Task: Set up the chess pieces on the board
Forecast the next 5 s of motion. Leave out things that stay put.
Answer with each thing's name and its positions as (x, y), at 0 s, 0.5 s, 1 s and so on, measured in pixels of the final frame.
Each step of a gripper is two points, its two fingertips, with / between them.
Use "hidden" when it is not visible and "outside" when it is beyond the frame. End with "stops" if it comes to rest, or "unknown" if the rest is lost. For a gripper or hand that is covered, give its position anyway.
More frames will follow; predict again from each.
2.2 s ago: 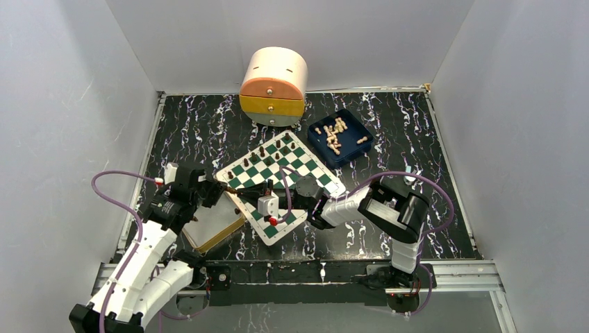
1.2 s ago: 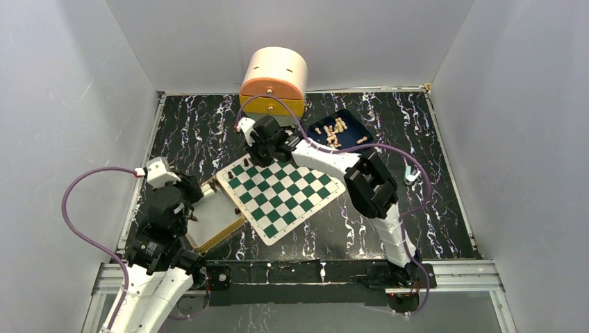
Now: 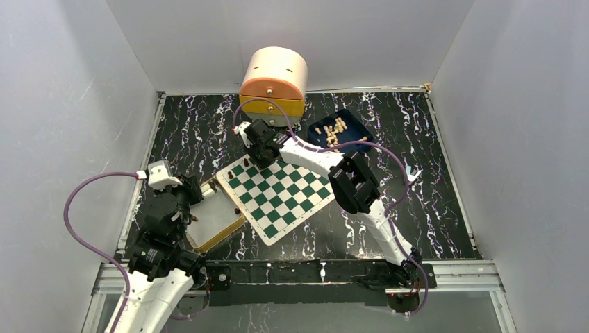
dark brown chess piece: hidden hidden hidden (216, 177) (221, 172) (226, 167) (233, 166) (239, 166) (243, 170) (244, 173) hidden
robot's left gripper: (191, 174)/(195, 173) (191, 174)/(194, 172) (195, 172)/(199, 171) (211, 161)/(213, 160) (218, 158)/(220, 156) (221, 160)/(223, 158) (223, 161)/(225, 159) (234, 166)/(237, 165) (238, 169)/(241, 169) (232, 160)/(236, 159) (231, 153)/(234, 152)
robot's right gripper: (259, 166)/(261, 164) (258, 166)/(261, 163) (253, 166)/(261, 159) (249, 164)/(257, 149) (229, 178)/(236, 158) (223, 171)/(229, 158) (223, 168)/(225, 163) (234, 174)/(234, 168) (237, 175)/(237, 170) (252, 194)/(258, 167) (268, 181)/(282, 155)

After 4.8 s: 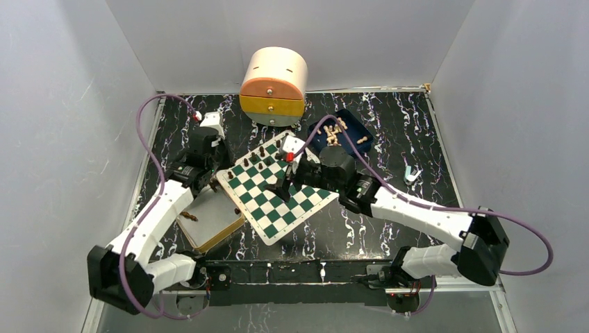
robot's left gripper: (228, 155)/(232, 154) (234, 154)/(237, 154) (234, 159)/(237, 159) (234, 163)/(238, 163) (235, 164)/(238, 164) (230, 164)/(241, 164) (214, 156)/(224, 152) (196, 196)/(202, 190) (185, 220)/(190, 213) (188, 217)/(192, 210) (189, 218)/(191, 215)
robot's right gripper: (263, 185)/(274, 158) (274, 179)/(290, 154) (277, 175)/(293, 150) (277, 175)/(293, 150) (277, 175)/(294, 150) (278, 174)/(295, 149) (278, 175)/(295, 150) stops

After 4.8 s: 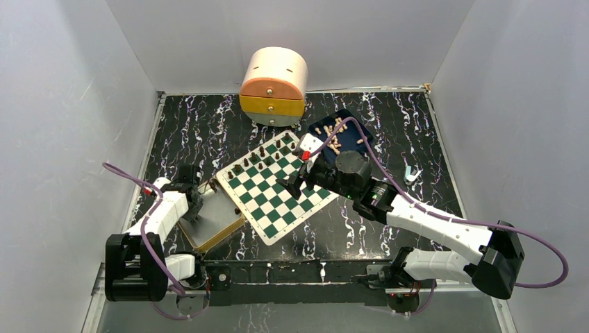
tall brown chess piece: hidden hidden hidden hidden (271, 184) (272, 185) (272, 187) (271, 187) (266, 174) (265, 166) (264, 166)
robot's left gripper: (189, 217)/(191, 213) (187, 207)/(189, 204) (210, 179)/(213, 178) (252, 182)/(254, 181) (270, 189)/(272, 189) (271, 191)/(272, 190) (272, 192)/(274, 191) (273, 192)/(274, 192) (257, 161)/(265, 161) (259, 161)/(267, 162) (263, 161)/(268, 161)
robot's right gripper: (276, 178)/(291, 153) (275, 178)/(292, 154) (275, 181)/(290, 157) (278, 194)/(281, 171) (278, 200)/(274, 179) (277, 195)/(273, 174) (274, 194)/(270, 177) (271, 190)/(270, 187) (269, 177)/(270, 173) (266, 166)/(268, 163) (265, 166)/(266, 163)

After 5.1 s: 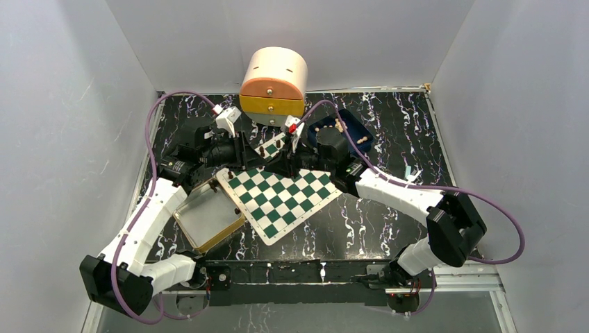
tall brown chess piece: (264, 166) (264, 164) (271, 148) (274, 143) (274, 142) (274, 142) (275, 142) (264, 145) (243, 150) (229, 154) (225, 156)
robot's left gripper: (263, 161)/(267, 161) (263, 159)/(264, 159) (263, 144)/(264, 143) (265, 140)/(266, 139) (265, 138)/(266, 137) (266, 139)/(266, 138) (267, 140)/(267, 139) (261, 144)/(263, 143) (235, 149)/(237, 149) (224, 152)/(227, 152) (220, 154)/(223, 154)
robot's right gripper: (265, 166)/(266, 164) (266, 164)/(273, 154) (286, 142)/(288, 143) (286, 139)/(284, 141) (286, 139)/(284, 141) (284, 140)/(283, 142) (284, 140)/(283, 142) (281, 143)/(281, 143) (270, 143)/(272, 143) (260, 160)/(262, 159) (256, 164)/(258, 163)

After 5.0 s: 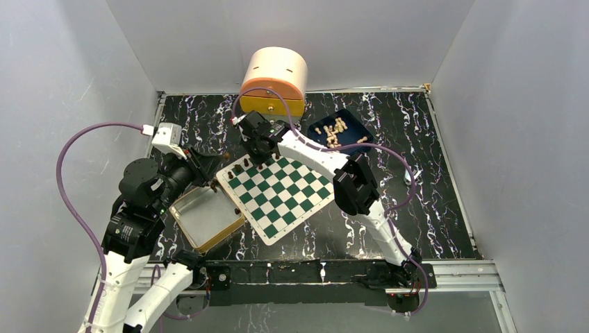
tall brown chess piece: (225, 156) (225, 156) (225, 156) (225, 156) (225, 156) (225, 156) (233, 148) hidden hidden (269, 148) (271, 148)
robot's left gripper: (220, 154)/(222, 154) (220, 154)/(222, 155) (220, 154)/(222, 155) (221, 154)/(223, 154) (221, 154)/(223, 155) (219, 155)/(222, 155) (228, 142)/(231, 142) (248, 142)/(250, 142) (265, 138)/(267, 139) (269, 143)/(271, 144) (271, 146)/(273, 147)
robot's right gripper: (255, 164)/(257, 163) (253, 168)/(254, 167) (252, 168)/(254, 167) (252, 169)/(254, 167) (251, 171)/(255, 168) (244, 176)/(256, 167) (251, 166)/(272, 151) (293, 180)/(316, 166) (300, 177)/(324, 164) stops

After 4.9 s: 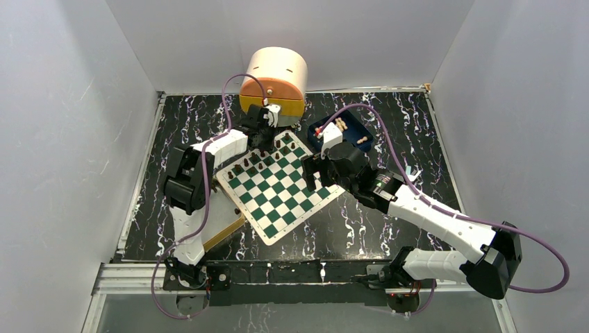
robot's left gripper: (271, 146)/(273, 147) (271, 146)/(273, 146) (271, 144)/(273, 145) (270, 144)/(272, 145) (271, 144)/(273, 145) (272, 144)/(274, 145) (269, 144)/(274, 146) (263, 134)/(271, 135) (218, 144)/(228, 140) (203, 182)/(206, 180) (208, 190)/(210, 187)

